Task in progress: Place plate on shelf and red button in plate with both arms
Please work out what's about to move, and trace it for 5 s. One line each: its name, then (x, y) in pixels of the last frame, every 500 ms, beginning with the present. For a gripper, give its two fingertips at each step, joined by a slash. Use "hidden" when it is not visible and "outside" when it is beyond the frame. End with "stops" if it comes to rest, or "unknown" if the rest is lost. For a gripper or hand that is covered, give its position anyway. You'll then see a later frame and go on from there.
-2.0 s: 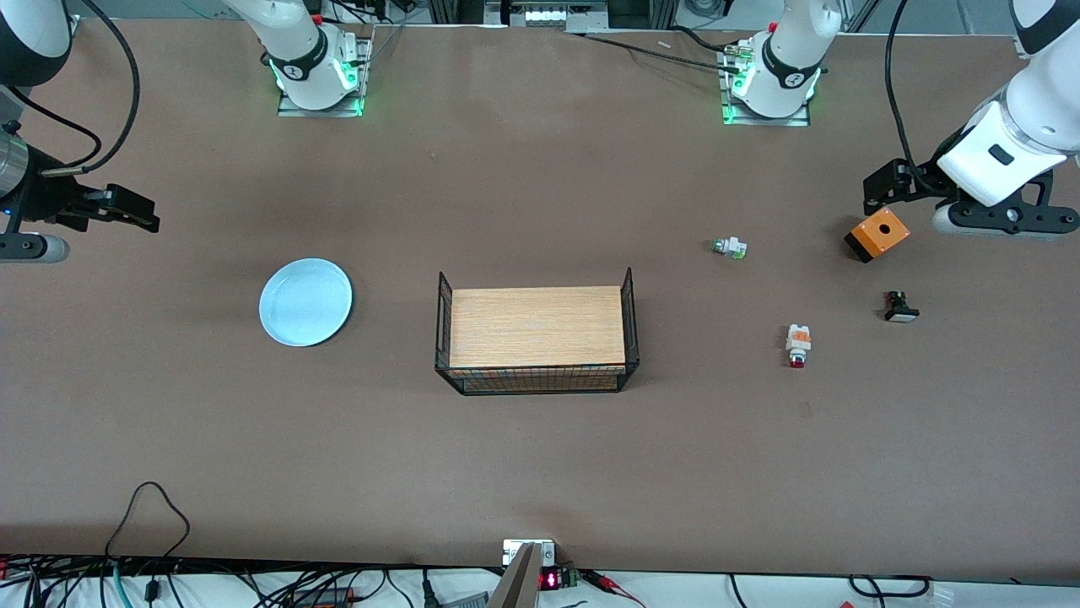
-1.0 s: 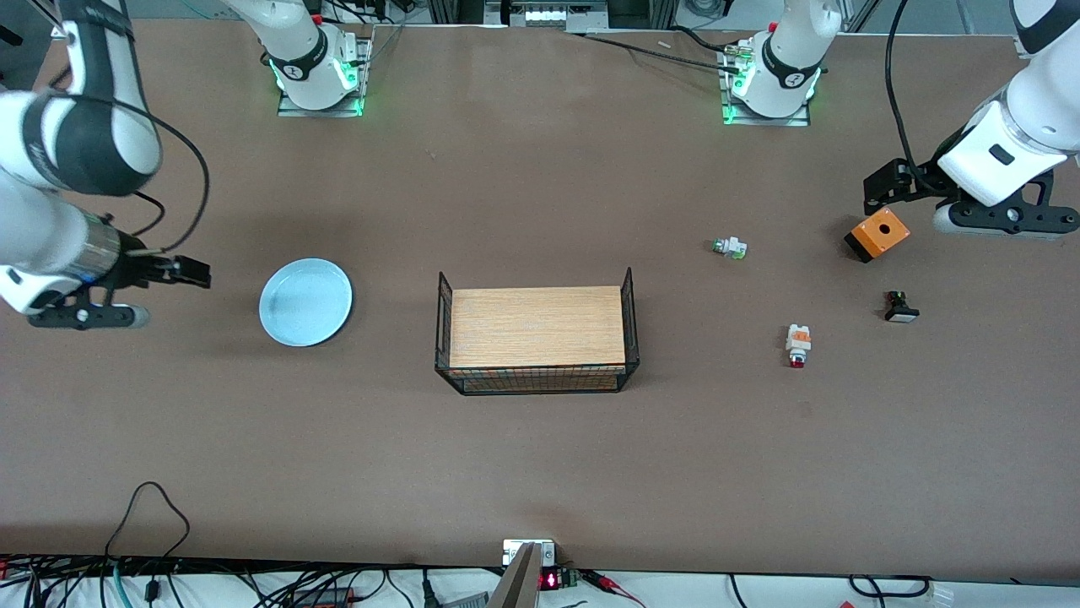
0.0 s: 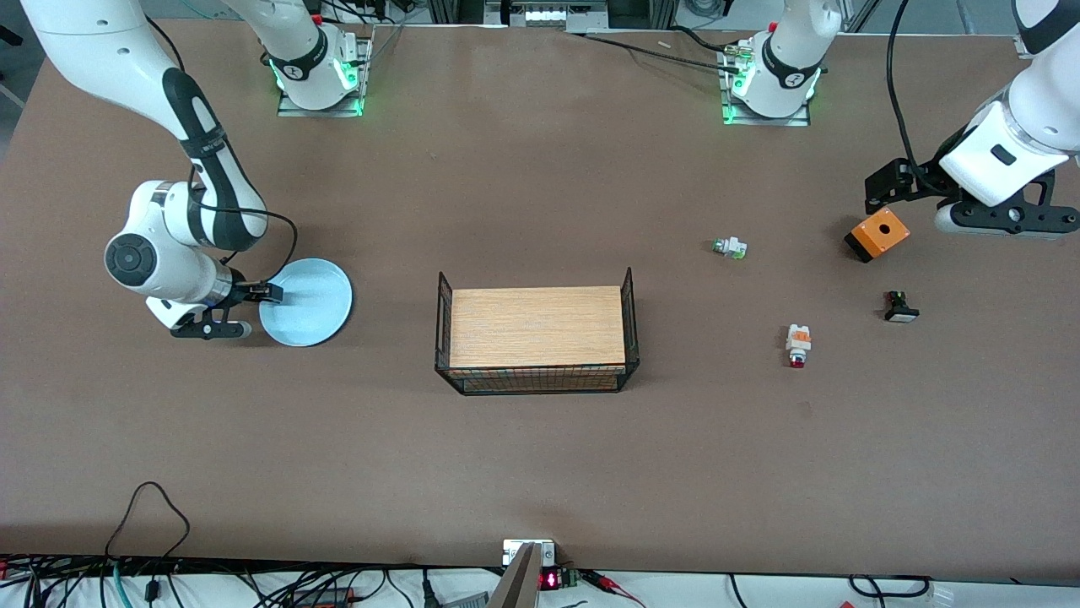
light blue plate: (305, 302) (302, 297) (288, 278) (292, 263) (377, 272) (462, 281) (516, 289) (530, 307) (539, 314) stops
robot's left gripper: (869, 208)/(935, 212) (870, 208)/(936, 212) (870, 208)/(936, 212) (870, 208)/(936, 212) (870, 208)/(936, 212) (870, 208)/(936, 212) (870, 208)/(936, 212) (864, 206)/(929, 210) (836, 240)/(894, 244) (788, 310)/(837, 319) (781, 333)/(825, 345)
robot's right gripper: (237, 298)/(275, 299) (259, 294)/(265, 294) (240, 276)/(241, 276) (228, 242)/(230, 243) (332, 212)/(333, 213) (428, 234)/(429, 235) (485, 246)/(486, 247) (497, 273)/(498, 274) (492, 273)/(505, 289) (405, 236)/(447, 269) (242, 264)/(296, 282)

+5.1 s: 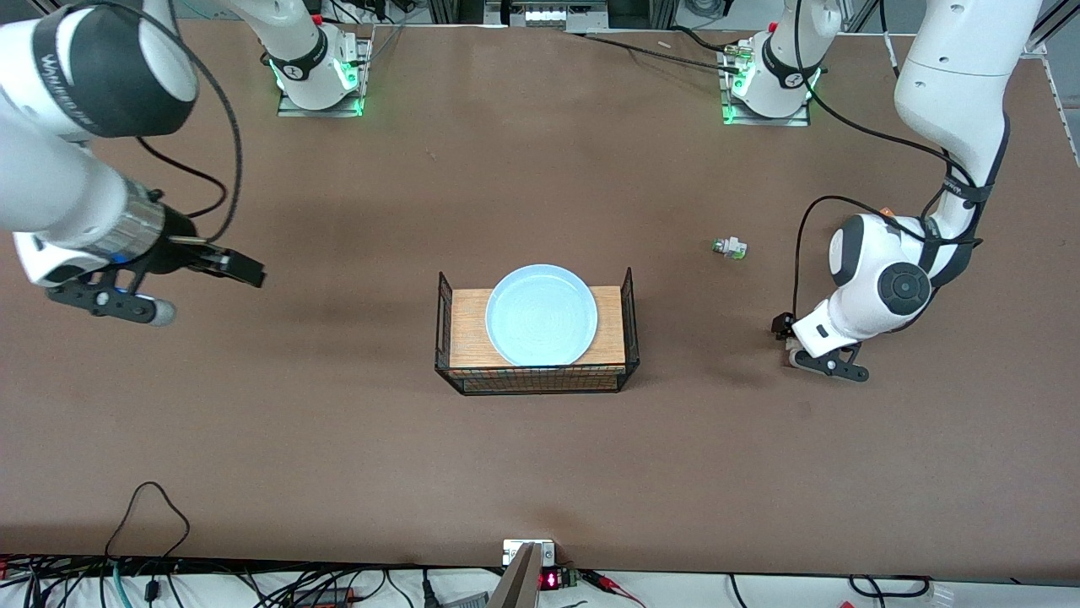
red button with white body: (798, 345) hidden hidden hidden hidden hidden hidden (545, 304) stops
robot's left gripper: (779, 335)/(820, 346) (786, 338)/(805, 344) (770, 315)/(790, 323) (682, 263)/(704, 271) (539, 250)/(563, 253) (516, 273)/(538, 276) (533, 292)/(556, 297) (539, 290)/(589, 299) (653, 244)/(716, 244) (790, 228)/(858, 225) (880, 221)/(945, 221)
robot's right gripper: (204, 266)/(261, 281) (106, 258)/(169, 262) (97, 251)/(159, 251) (93, 243)/(156, 244) (94, 238)/(156, 238) (92, 237)/(155, 236) (89, 235)/(153, 235) (87, 233)/(151, 233) (87, 233)/(150, 233) (86, 233)/(149, 233) (81, 227)/(145, 226)

